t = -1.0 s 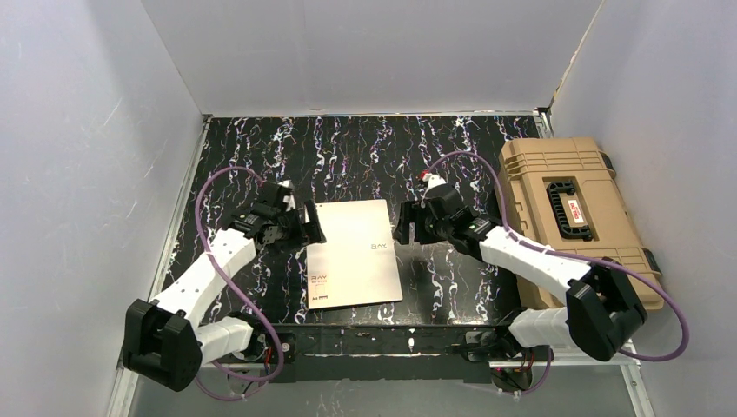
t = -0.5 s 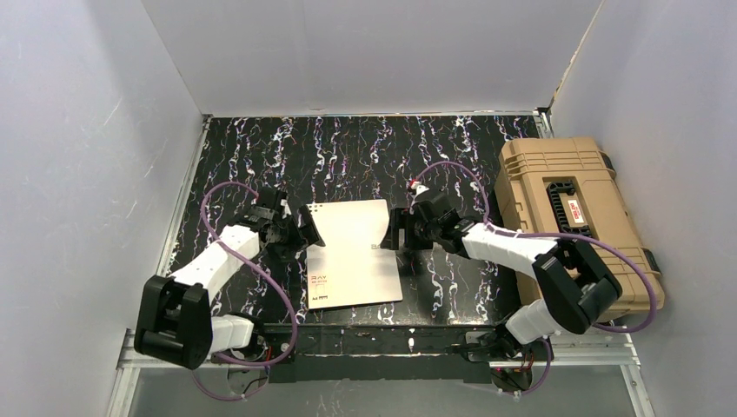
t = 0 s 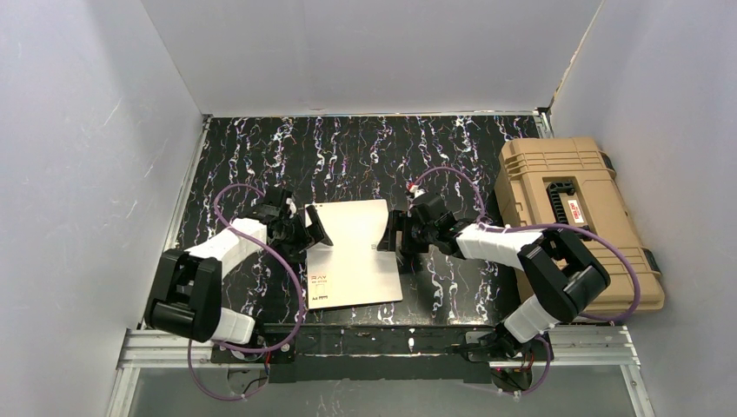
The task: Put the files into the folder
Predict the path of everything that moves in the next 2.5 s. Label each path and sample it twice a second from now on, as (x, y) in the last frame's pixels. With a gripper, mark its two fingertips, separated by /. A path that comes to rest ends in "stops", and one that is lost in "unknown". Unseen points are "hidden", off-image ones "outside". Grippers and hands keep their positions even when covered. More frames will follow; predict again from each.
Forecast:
robot's left gripper: (304, 260)/(330, 245) (316, 253)/(342, 239) (309, 247)/(337, 233) (291, 214)/(322, 203) (273, 207)/(306, 203) (278, 212)/(310, 215)
robot's right gripper: (378, 247)/(400, 248) (382, 243)/(405, 246) (400, 228)/(426, 229) (410, 196)/(442, 194) (414, 180)/(445, 181) (422, 178)/(453, 173)

